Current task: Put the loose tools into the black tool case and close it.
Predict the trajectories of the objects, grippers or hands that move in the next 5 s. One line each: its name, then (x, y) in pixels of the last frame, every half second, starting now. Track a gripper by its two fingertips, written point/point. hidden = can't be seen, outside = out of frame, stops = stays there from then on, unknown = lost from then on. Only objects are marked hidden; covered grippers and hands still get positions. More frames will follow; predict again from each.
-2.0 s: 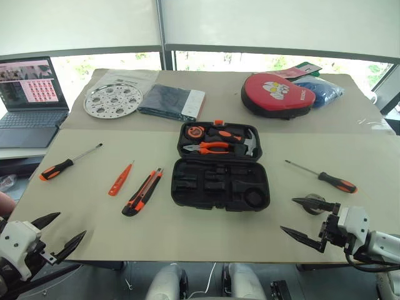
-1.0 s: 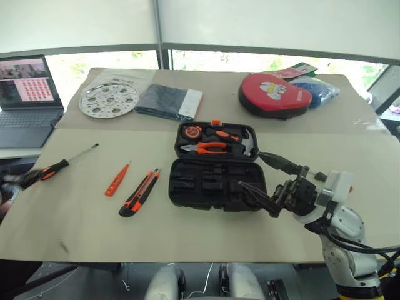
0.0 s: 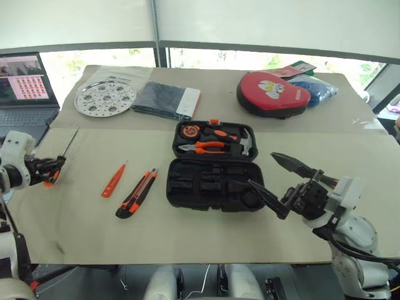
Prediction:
black and orange screwdriver: (59, 162) (178, 158) (207, 166) stops
black and orange screwdriver: (326, 178) (326, 178) (326, 178) (326, 178) (326, 178) (326, 178) (326, 178) (326, 178) (324, 178) (307, 176) (245, 165)
left gripper: (66, 158)/(64, 162) (178, 155)/(176, 160) (205, 163)/(203, 168) (211, 164)/(209, 169) (211, 155)/(215, 165) (219, 164)/(217, 167) (192, 164)/(196, 174) (125, 180)/(136, 206) (153, 175)/(163, 206) (153, 177)/(164, 207) (139, 181)/(151, 209)
right gripper: (270, 154)/(248, 180) (296, 168)/(276, 196) (302, 169)/(283, 196) (298, 169)/(277, 196) (301, 167)/(279, 191) (303, 166)/(280, 189) (338, 181)/(311, 200) (376, 208)/(348, 222) (345, 168)/(330, 184) (313, 175)/(310, 184) (255, 162)/(258, 174)

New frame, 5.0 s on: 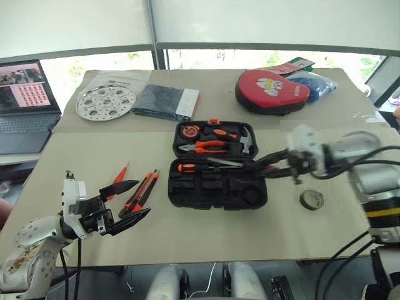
black and orange screwdriver: (245, 165) (230, 174) (229, 175) (228, 175) (228, 175) (227, 175) (227, 174) (226, 177) stops
left gripper: (139, 181)/(151, 209) (142, 180)/(154, 207) (142, 181)/(155, 208) (142, 182)/(156, 209) (143, 183)/(157, 209) (144, 182)/(158, 208) (144, 181)/(159, 207) (146, 179)/(161, 205) (145, 179)/(160, 203) (104, 196)/(125, 213) (53, 216)/(82, 224)
right gripper: (255, 162)/(258, 174) (240, 167)/(241, 179) (236, 164)/(238, 180) (234, 161)/(236, 181) (227, 155)/(228, 175) (224, 163)/(224, 175) (220, 171)/(219, 176) (211, 167)/(211, 172) (210, 170)/(210, 174) (234, 175)/(232, 188) (263, 181)/(258, 206)

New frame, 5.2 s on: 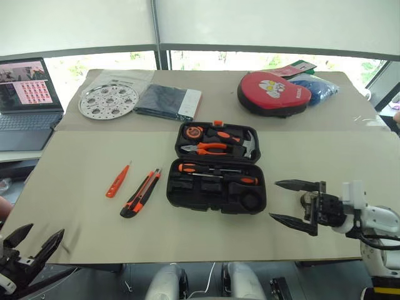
orange voltage tester pen: (119, 180) (117, 180) (114, 181) (156, 170) (200, 178) (197, 181) stops
left gripper: (33, 224)/(64, 229) (73, 197)/(92, 202) (112, 178)/(119, 182) (154, 167)/(158, 172) (197, 176)/(197, 183) (200, 172)/(199, 183) (209, 157)/(208, 178) (202, 168)/(203, 175) (193, 170)/(195, 176) (138, 183)/(150, 195) (92, 206)/(115, 219)
right gripper: (274, 183)/(269, 214) (270, 170)/(261, 203) (264, 161)/(252, 194) (283, 172)/(271, 204) (295, 183)/(280, 213) (293, 182)/(278, 213) (291, 179)/(275, 209) (284, 176)/(270, 206) (282, 175)/(268, 206) (278, 182)/(267, 216) (266, 185)/(258, 222)

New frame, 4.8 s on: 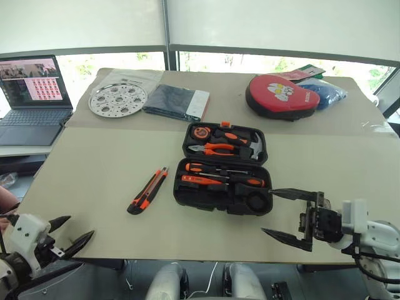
orange and black utility knife: (141, 194) (141, 194) (139, 181) (208, 190) (206, 197) (207, 197) stops
left gripper: (71, 216)/(95, 230) (123, 190)/(144, 202) (135, 175)/(149, 185) (205, 182)/(206, 201) (201, 191)/(201, 206) (202, 190)/(204, 205) (205, 191)/(206, 201) (207, 191)/(208, 198) (199, 191)/(201, 199) (152, 182)/(156, 212) (165, 185)/(168, 221)
right gripper: (268, 191)/(261, 229) (264, 176)/(253, 213) (268, 171)/(255, 207) (295, 185)/(282, 219) (294, 189)/(279, 223) (294, 188)/(279, 223) (294, 188)/(279, 221) (293, 187)/(278, 219) (301, 191)/(284, 221) (346, 217)/(323, 240) (329, 204)/(310, 225)

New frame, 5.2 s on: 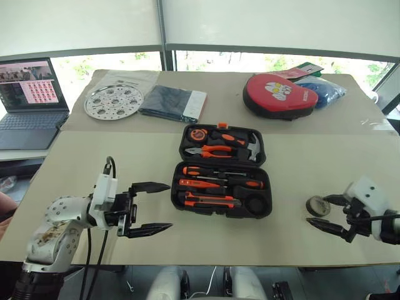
black and orange screwdriver: (208, 172) (208, 172) (208, 172) (208, 172) (208, 172) (208, 172) (207, 172) (207, 180) (208, 184) stops
black and orange screwdriver: (230, 181) (230, 181) (230, 181) (230, 181) (230, 181) (230, 181) (229, 181) (231, 188) (233, 192) stops
orange voltage tester pen: (199, 184) (199, 184) (199, 184) (199, 184) (199, 184) (199, 184) (198, 184) (199, 193) (200, 198) stops
orange and black utility knife: (208, 200) (208, 200) (208, 200) (208, 200) (208, 200) (208, 200) (207, 201) (208, 210) (210, 216) stops
roll of black tape: (318, 206) (326, 204) (267, 193) (255, 195) (256, 201) (255, 204) (254, 204) (258, 210) (261, 214) stops
black tool case: (221, 172) (221, 172) (221, 172) (221, 172) (221, 172) (221, 172) (219, 172) (220, 178) (222, 182) stops
left gripper: (171, 187)/(173, 224) (177, 190)/(177, 229) (169, 193)/(171, 230) (165, 194)/(169, 230) (162, 191)/(169, 225) (156, 173)/(163, 195) (161, 158)/(165, 161) (174, 170)/(175, 173) (163, 166)/(172, 173) (170, 157)/(177, 164) (185, 155)/(184, 159)
right gripper: (322, 198)/(306, 219) (318, 206)/(310, 213) (265, 196)/(257, 202) (253, 196)/(249, 208) (257, 200)/(257, 219) (271, 184)/(270, 203) (275, 163)/(271, 167) (264, 175)/(264, 178) (277, 166)/(267, 175) (270, 159)/(261, 167) (256, 159)/(256, 163)

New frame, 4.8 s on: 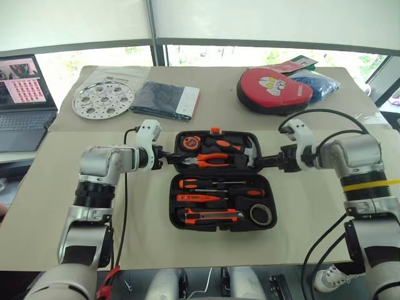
black and orange screwdriver: (208, 184) (209, 182) (206, 181) (203, 192) hidden hidden hidden hidden hidden hidden hidden
orange and black utility knife: (210, 216) (211, 213) (208, 212) (207, 224) hidden hidden hidden hidden hidden hidden hidden
roll of black tape: (261, 214) (261, 212) (259, 209) (259, 223) hidden hidden hidden hidden hidden hidden hidden
black tool case: (222, 182) (223, 180) (219, 169) (224, 202) (226, 209) (223, 209) (215, 182) (216, 182) (216, 182) (216, 182) (213, 180)
left gripper: (186, 155)/(185, 159) (184, 155)/(182, 159) (172, 151)/(174, 154) (162, 179)/(166, 189) (159, 172)/(159, 174) (174, 179)/(174, 182) (169, 188)/(169, 192) (179, 156)/(179, 159) (213, 168)/(214, 171) (216, 169)/(217, 171) (217, 171)/(217, 173)
right gripper: (255, 160)/(254, 164) (258, 157)/(258, 161) (261, 149)/(260, 153) (284, 184)/(277, 194) (292, 214)/(291, 216) (256, 243)/(254, 246) (245, 191)/(244, 194) (264, 205)/(263, 207) (257, 210)/(256, 212) (248, 198)/(246, 200) (241, 194)/(239, 196)

